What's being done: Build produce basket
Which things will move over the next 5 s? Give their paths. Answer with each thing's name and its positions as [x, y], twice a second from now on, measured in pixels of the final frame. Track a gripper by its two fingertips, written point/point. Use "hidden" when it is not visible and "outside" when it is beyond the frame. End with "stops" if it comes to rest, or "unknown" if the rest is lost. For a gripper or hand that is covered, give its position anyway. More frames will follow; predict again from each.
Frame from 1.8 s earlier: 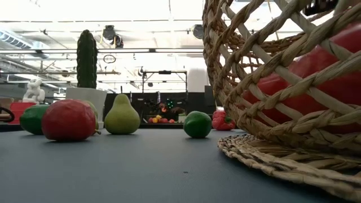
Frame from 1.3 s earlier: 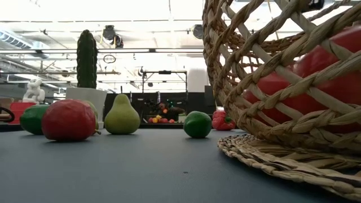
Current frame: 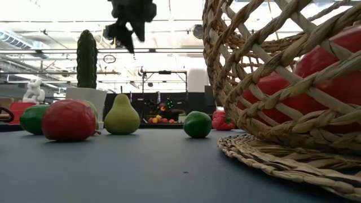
green pear: [122, 115] [122, 115] [122, 115] [122, 115] [122, 115] [122, 115] [122, 115] [122, 115] [130, 106] [150, 82] [170, 58]
robot's left gripper: [133, 53]/[143, 42] [134, 63]/[149, 52] [125, 71]/[144, 64] [112, 86]/[132, 81] [112, 93]/[132, 88] [117, 92]/[128, 89] [112, 95]/[123, 93] [119, 97]/[126, 95] [124, 95]/[125, 95] [131, 77]/[131, 77] [155, 45]/[155, 45]

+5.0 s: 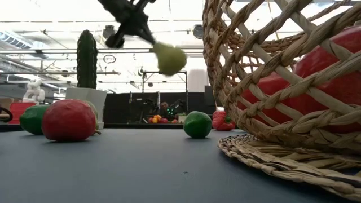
green pear: [170, 58] [183, 19] [182, 14] [177, 16] [178, 12] [178, 21] [166, 76] [160, 113] [154, 118] [137, 118] [120, 117]
green lime: [197, 125] [197, 125] [197, 125] [197, 125] [197, 125] [200, 125] [214, 124] [230, 124] [243, 123] [246, 123] [249, 123]
robot's left gripper: [155, 45]/[155, 45] [166, 9]/[167, 8] [165, 3]/[166, 2] [161, 4]/[161, 3] outside outside outside [157, 14]/[157, 14] [140, 67]/[143, 62] [134, 86]/[142, 82] [128, 96]/[133, 94]
robot's right gripper: outside outside outside outside/[171, 3] outside/[170, 17] outside/[170, 15] outside/[169, 12] outside/[171, 11] [181, 14]/[184, 24] [182, 22]/[185, 32] [189, 25]/[192, 35]

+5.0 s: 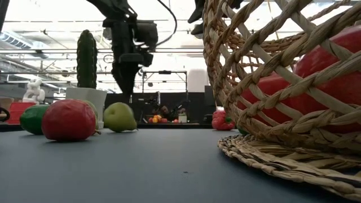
green pear: [120, 117] [130, 117] [134, 117] [127, 117] [119, 118] [117, 118] [117, 118] [117, 118] [121, 111] [143, 68] [174, 15]
robot's left gripper: [128, 96]/[133, 94] [126, 106]/[135, 103] [124, 98]/[139, 93] [127, 99]/[151, 94] [112, 108]/[136, 107] [111, 108]/[129, 107] [110, 112]/[127, 113] [112, 115]/[128, 117] [113, 109]/[129, 107] [127, 76]/[142, 63] [166, 27]/[178, 2]
robot's right gripper: [189, 25]/[192, 35] [190, 26]/[193, 36] [190, 23]/[193, 34] [190, 22]/[193, 32] [193, 19]/[195, 30] [193, 20]/[195, 31] [193, 20]/[195, 31] [193, 20]/[196, 31] [193, 20]/[196, 31] [191, 18]/[194, 29] outside

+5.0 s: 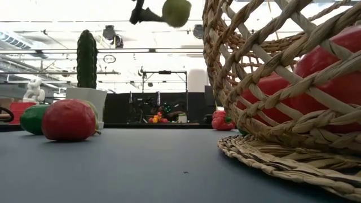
robot's left gripper: [168, 23]/outside outside outside outside outside outside outside [177, 3]/outside [176, 4]/outside stops

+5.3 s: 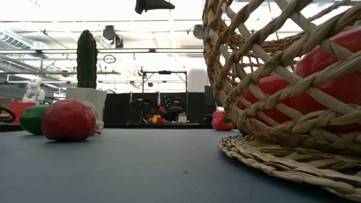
green lime: [250, 123] [250, 123] [250, 123] [250, 123] [249, 123] [248, 123] [246, 123] [243, 123] stops
robot's left gripper: [175, 7]/outside [174, 10]/outside [163, 23]/outside [167, 16]/outside [167, 16]/outside [167, 12]/outside [154, 22]/outside [128, 56]/[135, 28] [115, 86]/[90, 83] [108, 105]/[83, 108] [115, 121]/[95, 125]

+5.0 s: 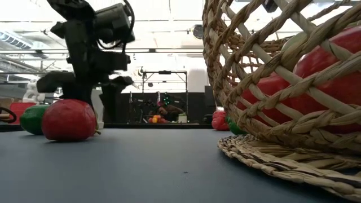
green pear: [80, 117] [78, 118] hidden hidden hidden [76, 120] [76, 120] [76, 120] [100, 95] [141, 39] [167, 0]
robot's left gripper: [115, 121]/[95, 125] [109, 131]/[97, 134] [103, 132]/[92, 135] [95, 136]/[92, 136] [111, 124]/[101, 126] [110, 132]/[96, 135] [103, 135]/[95, 137] [100, 136]/[98, 137] [125, 109]/[125, 109] [177, 31]/[177, 31] outside

